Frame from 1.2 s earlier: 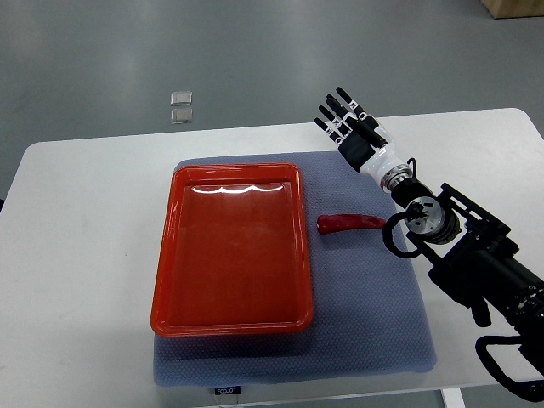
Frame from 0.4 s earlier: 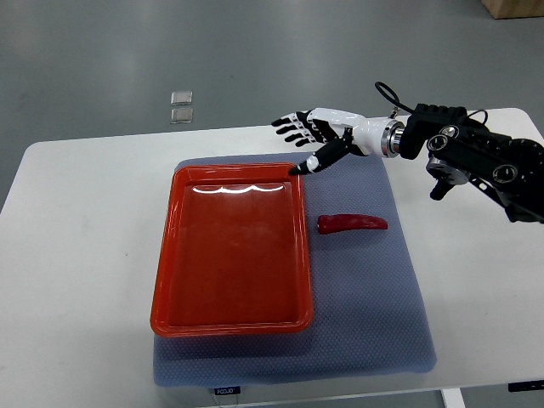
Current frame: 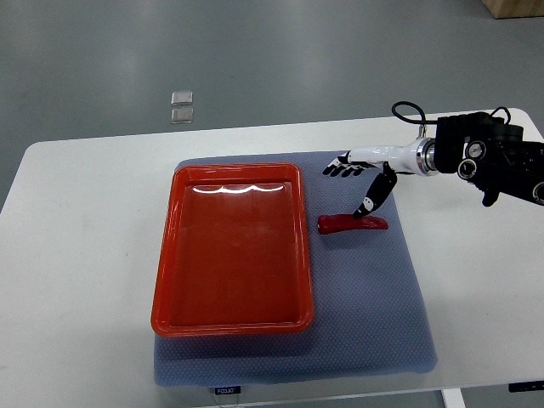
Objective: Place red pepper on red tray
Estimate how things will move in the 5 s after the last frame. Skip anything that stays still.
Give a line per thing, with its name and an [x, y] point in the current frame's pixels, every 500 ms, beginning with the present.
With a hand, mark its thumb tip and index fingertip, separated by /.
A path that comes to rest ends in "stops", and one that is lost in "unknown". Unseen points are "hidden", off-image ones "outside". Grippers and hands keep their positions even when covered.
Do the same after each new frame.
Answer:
red pepper: [351, 223] [351, 223] [352, 223] [349, 222] [317, 211] [286, 201] [260, 195] [256, 207] [252, 220] [250, 223] [250, 226]
black and white robot hand: [356, 215]/[324, 173] [350, 234]/[322, 189] [348, 238]/[325, 199] [344, 230]/[327, 212] [312, 219]/[295, 202] [280, 207]/[263, 191] [254, 201]/[237, 186] [250, 215]/[235, 199] [247, 229]/[232, 212] [276, 188]/[263, 166] [312, 139]/[302, 110]

